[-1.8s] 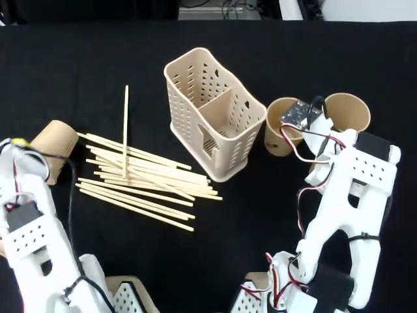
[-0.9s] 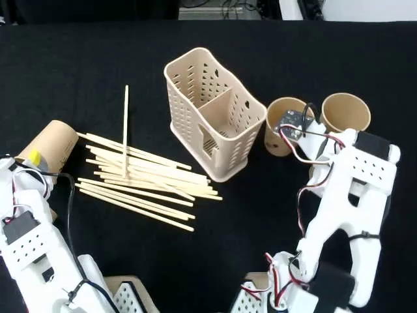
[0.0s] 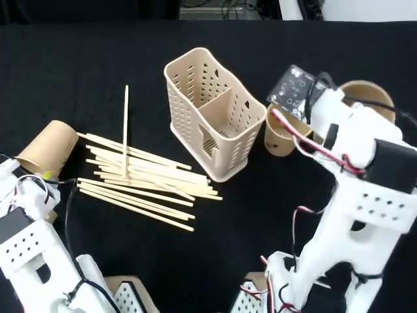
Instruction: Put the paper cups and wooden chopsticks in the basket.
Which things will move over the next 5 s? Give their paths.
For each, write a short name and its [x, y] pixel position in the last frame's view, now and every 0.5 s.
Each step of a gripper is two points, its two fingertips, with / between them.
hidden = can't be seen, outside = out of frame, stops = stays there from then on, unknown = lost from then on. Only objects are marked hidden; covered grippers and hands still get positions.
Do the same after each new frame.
brown paper cup: [355, 113] [293, 80] [237, 92] [250, 89] [248, 93] [247, 94] [248, 91] [247, 90] [246, 92] [248, 91] [242, 94]
left gripper: [50, 171]/[33, 168] [51, 171]/[33, 168] [52, 172]/[33, 168] [52, 172]/[33, 168] [53, 172]/[33, 168] [54, 173]/[33, 169] [55, 174]/[34, 169] [55, 174]/[34, 169] [57, 173]/[35, 169] stops
right gripper: [349, 140]/[354, 130] [295, 112]/[297, 100] [241, 115]/[241, 104] [255, 110]/[256, 98] [253, 114]/[254, 103] [252, 117]/[253, 106] [253, 115]/[255, 103] [252, 113]/[253, 101] [252, 113]/[253, 101] [255, 112]/[257, 100] [260, 113]/[262, 90]

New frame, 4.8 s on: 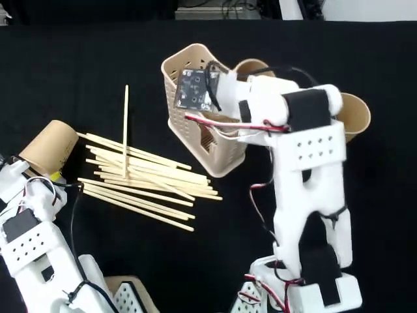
brown paper cup: [246, 91] [236, 99] [239, 96] [238, 96] [239, 95] [238, 94] [237, 93] [233, 104] [227, 109] stops
left gripper: [59, 172]/[38, 170] [59, 172]/[38, 170] [59, 172]/[38, 170] [59, 172]/[38, 170] [60, 172]/[38, 170] [60, 172]/[38, 170] [60, 172]/[38, 170] [53, 170]/[32, 170] [26, 158]/[10, 170] [33, 138]/[23, 158] [29, 142]/[22, 156]
right gripper: [254, 111]/[255, 96] [270, 116]/[272, 80] [283, 122]/[307, 102] [279, 115]/[315, 107] [271, 110]/[304, 106] [268, 95]/[299, 95] [261, 80]/[292, 81] [255, 85]/[286, 82] [270, 92]/[310, 89] [275, 111]/[317, 108] [275, 111]/[317, 108]

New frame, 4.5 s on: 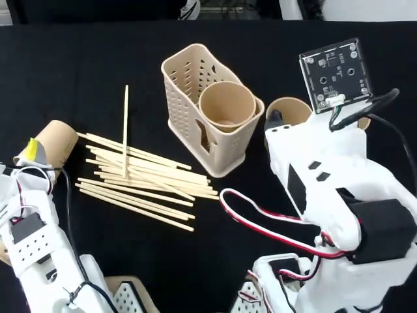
brown paper cup: [48, 151] [41, 152] [42, 135] [53, 92] [90, 73] [164, 89] [203, 92] [211, 92] [216, 93] stops
left gripper: [33, 138]/[23, 158] [29, 142]/[22, 156] [40, 135]/[31, 142] [71, 114]/[56, 111] [109, 107]/[93, 97] [158, 122]/[148, 109] [187, 120]/[181, 106] [196, 115]/[190, 101] [197, 142]/[195, 104] [204, 130]/[191, 93] [200, 99]/[162, 75]
right gripper: [275, 111]/[317, 108] [275, 111]/[317, 108] [291, 119]/[330, 117] [331, 139]/[365, 140] [358, 158]/[388, 160] [366, 173]/[393, 176] [358, 190]/[384, 193] [348, 200]/[375, 203] [353, 195]/[380, 198] [358, 167]/[388, 171] [320, 104]/[354, 107]

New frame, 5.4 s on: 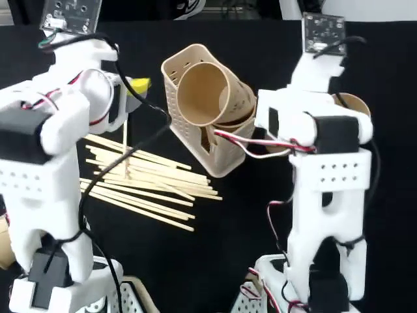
brown paper cup: [215, 94] [215, 94] [218, 96] [222, 99] [226, 102] stops
brown paper cup: [19, 233] [19, 233] [19, 233] [19, 233] [19, 233] hidden [19, 230] [18, 229] [18, 221] stops
left gripper: [150, 80]/[111, 76] [150, 91]/[112, 86] [154, 100]/[116, 95] [159, 108]/[122, 103] [164, 116]/[128, 111] [123, 127]/[84, 123] [41, 196]/[17, 201] [7, 229]/[1, 239] [14, 217]/[1, 226] [37, 205]/[12, 209] [2, 228]/[0, 240]
right gripper: [271, 102]/[304, 100] [257, 106]/[290, 102] [261, 100]/[294, 98] [278, 86]/[311, 90] [294, 72]/[328, 81] [315, 107]/[346, 107] [324, 120]/[349, 119] [327, 122]/[350, 121] stops

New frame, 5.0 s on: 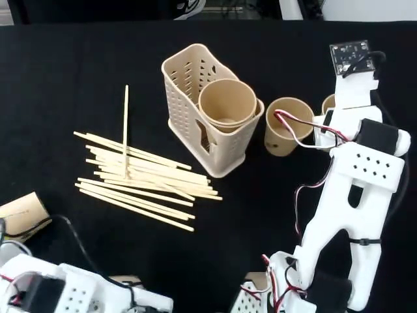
brown paper cup: [15, 221] [16, 221] [18, 223] [31, 209] [42, 203] [53, 203] [44, 199] [33, 195] [21, 196] [8, 198] hidden
left gripper: [2, 228]/[0, 240] [2, 233]/[0, 245] outside [2, 220]/[0, 231] [11, 217]/[3, 224] [33, 217]/[15, 214] [42, 210]/[21, 205] [32, 193]/[14, 202] [26, 193]/[10, 203] [22, 197]/[7, 203] [17, 202]/[4, 205]
right gripper: [327, 123]/[351, 121] [327, 123]/[351, 121] [328, 123]/[351, 122] [326, 125]/[349, 123] [325, 126]/[349, 124] [326, 125]/[349, 123] [326, 125]/[349, 123] [326, 125]/[349, 123] [323, 125]/[346, 122] [320, 125]/[342, 122] [319, 125]/[341, 121]

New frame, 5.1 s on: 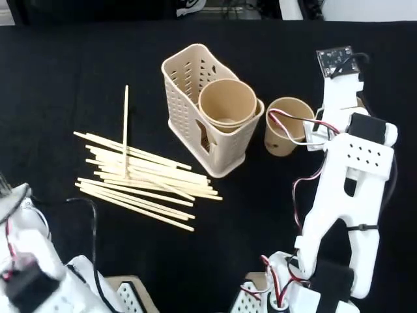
brown paper cup: hidden [2, 210] [2, 211] hidden hidden hidden [75, 68] [172, 74] [206, 88] [216, 95] [218, 97]
left gripper: [16, 203]/[3, 206] [20, 217]/[3, 219] [37, 206]/[7, 218] [22, 211]/[4, 218] [8, 215]/[1, 219] [44, 139]/[31, 136] [99, 97]/[83, 88] [179, 104]/[170, 91] [209, 116]/[201, 102] [240, 108]/[208, 96] [176, 73]/[124, 69]
right gripper: [319, 125]/[341, 121] [327, 127]/[349, 124] [320, 125]/[342, 122] [317, 125]/[339, 122] [314, 125]/[336, 121] [352, 143]/[374, 141] [378, 156]/[400, 155] [389, 162]/[409, 159] [393, 160]/[413, 158] [393, 150]/[414, 149] [353, 104]/[382, 105]

